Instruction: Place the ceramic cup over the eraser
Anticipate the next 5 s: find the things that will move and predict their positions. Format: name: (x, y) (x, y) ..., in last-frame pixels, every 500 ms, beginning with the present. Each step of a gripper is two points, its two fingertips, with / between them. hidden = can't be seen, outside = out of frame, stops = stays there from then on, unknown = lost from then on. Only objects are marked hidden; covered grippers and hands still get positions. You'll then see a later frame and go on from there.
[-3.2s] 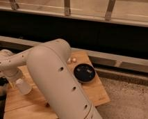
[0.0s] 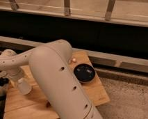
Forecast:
white ceramic cup: (24, 87) (24, 86) (25, 86) (25, 86) (28, 89) (32, 94) stops
robot's right gripper: (17, 88)/(29, 79) (15, 91)/(33, 78) (15, 87)/(27, 78) (20, 84)/(23, 81) (22, 83)/(24, 82) (19, 86)/(28, 79) (15, 89)/(30, 77) (15, 89)/(30, 78) (19, 94)/(34, 82) (21, 96)/(37, 83) (21, 97)/(37, 84)

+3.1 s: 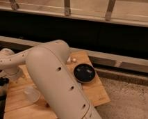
white ceramic cup: (32, 94) (32, 94) (32, 94) (32, 94) (32, 94) (32, 94) (32, 94) (32, 94) (32, 94) (32, 93) (32, 91)
robot's right gripper: (15, 89)/(30, 77) (15, 90)/(30, 78) (20, 94)/(36, 83) (20, 96)/(36, 83) (21, 97)/(37, 84) (24, 98)/(40, 87) (24, 99)/(40, 88) (22, 98)/(39, 86) (27, 98)/(38, 90) (32, 94)/(33, 93) (33, 93)/(34, 92)

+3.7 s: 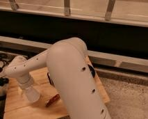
white ceramic cup: (32, 94) (32, 93) (32, 92) (32, 91) (32, 90) (32, 89) (32, 87) (32, 86) (32, 85) (33, 84) (33, 83)
robot's right gripper: (24, 97)/(39, 87) (29, 96)/(36, 91) (32, 94)/(33, 93) (32, 92)/(34, 91) (33, 92)/(35, 91) (34, 92)/(35, 91) (33, 91)/(35, 90) (34, 92)/(36, 91) (35, 92)/(36, 91) (34, 90)/(35, 89) (32, 81)/(33, 80)

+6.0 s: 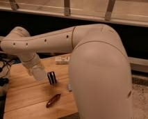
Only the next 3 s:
white ceramic cup: (39, 73) (40, 73) (42, 73) (44, 73) (45, 73) (47, 73) (49, 73)
robot's right gripper: (39, 72)/(40, 71) (38, 72)/(40, 71) (42, 61)/(43, 60) (47, 62)/(48, 62) (47, 65)/(48, 64) (48, 67)/(50, 66) (49, 70)/(51, 69)

